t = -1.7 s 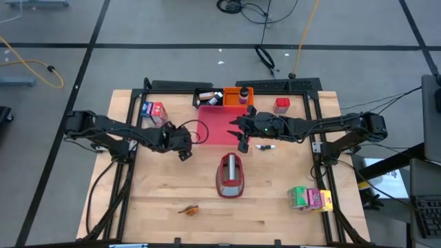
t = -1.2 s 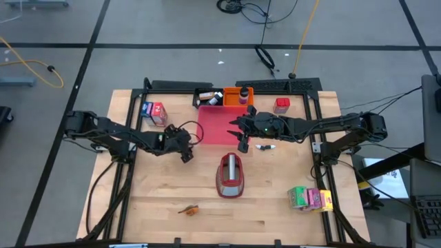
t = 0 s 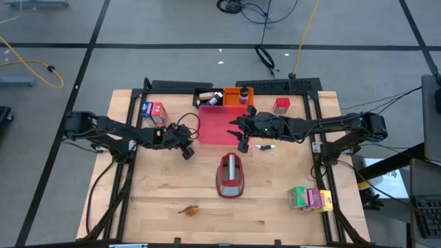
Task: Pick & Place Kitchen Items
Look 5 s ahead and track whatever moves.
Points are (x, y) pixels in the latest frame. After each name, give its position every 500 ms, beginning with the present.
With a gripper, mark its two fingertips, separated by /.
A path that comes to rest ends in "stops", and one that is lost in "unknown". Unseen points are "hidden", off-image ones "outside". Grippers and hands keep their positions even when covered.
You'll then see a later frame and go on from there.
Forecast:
small dark bottle with white cap: (192, 136) (194, 117) (196, 103) hidden hidden hidden hidden (201, 103) hidden (201, 103) (201, 103)
robot's left gripper: (191, 139)/(192, 141) (194, 120)/(195, 122) (196, 100)/(197, 101) (197, 92)/(199, 93) (202, 91)/(203, 92) (199, 92)/(203, 95) (197, 90)/(203, 95) (195, 101)/(201, 107) (200, 112)/(206, 119) (206, 122)/(211, 130) (211, 127)/(215, 136)
robot's right gripper: (228, 130)/(230, 123) (228, 130)/(230, 123) (227, 130)/(229, 123) (227, 130)/(229, 123) (227, 130)/(229, 123) (228, 131)/(230, 124) (230, 129)/(233, 122) (249, 128)/(252, 121) (271, 119)/(276, 113) (280, 109)/(284, 104) (282, 106)/(285, 101)

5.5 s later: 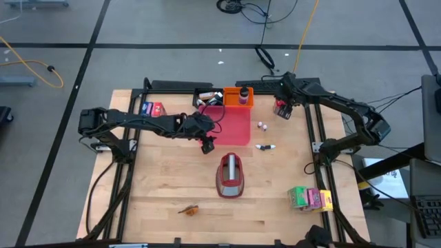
red carton: (281, 105) (281, 105) (281, 105) (280, 105) (278, 107) (278, 115) (278, 119) stops
robot's right gripper: (283, 105)/(288, 96) (281, 106)/(286, 97) (281, 106)/(285, 97) (280, 107)/(283, 98) (279, 109)/(282, 102) (279, 113)/(279, 113) (280, 108)/(281, 107) (281, 118)/(288, 112) (276, 122)/(289, 117) (269, 117)/(283, 117) (270, 119)/(283, 122)

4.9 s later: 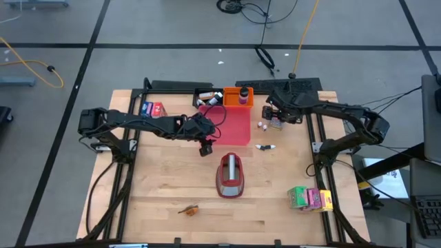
red carton: (277, 120) (278, 120) (278, 120) (278, 119) (278, 117) (278, 115) (274, 107) (265, 97) (254, 93) (244, 93) (236, 93)
robot's right gripper: (269, 117)/(283, 120) (269, 119)/(282, 123) (269, 123)/(282, 126) (268, 120)/(281, 124) (271, 114)/(284, 119) (274, 112)/(281, 114) (269, 105)/(275, 105) (263, 93)/(269, 91) (243, 92)/(248, 87) (233, 93)/(237, 88) (232, 92)/(236, 87)

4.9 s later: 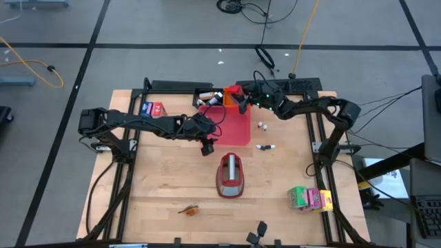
robot's right gripper: (232, 93)/(236, 88) (230, 92)/(233, 87) (231, 90)/(235, 85) (231, 89)/(236, 84) (230, 90)/(237, 83) (231, 100)/(237, 92) (247, 123)/(252, 114) (264, 154)/(266, 144) (279, 181)/(278, 173) (282, 219)/(281, 215) (288, 215)/(289, 209)

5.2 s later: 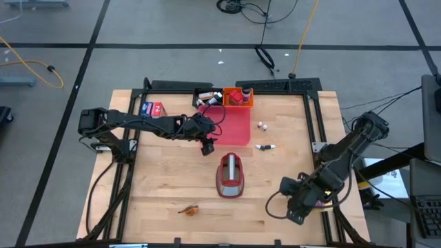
green carton: hidden hidden hidden hidden (295, 196) (287, 180) (267, 153) (250, 131) (247, 122) (244, 116) (244, 117)
robot's right gripper: (290, 209)/(293, 201) (297, 198)/(303, 188) (300, 195)/(307, 185) (300, 198)/(306, 189) (297, 192)/(297, 191) (288, 176)/(288, 176) (268, 149)/(269, 149) (254, 127)/(254, 127) (249, 112)/(249, 112) stops

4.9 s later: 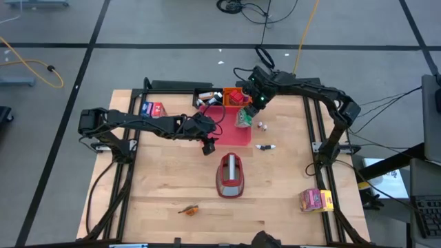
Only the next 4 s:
robot's right gripper: (247, 114)/(248, 113) (244, 111)/(247, 108) (245, 104)/(249, 100) (268, 134)/(270, 127) (294, 160)/(298, 153) (310, 179)/(314, 171) (313, 190)/(316, 183) (315, 194)/(318, 186) (317, 198)/(319, 191)

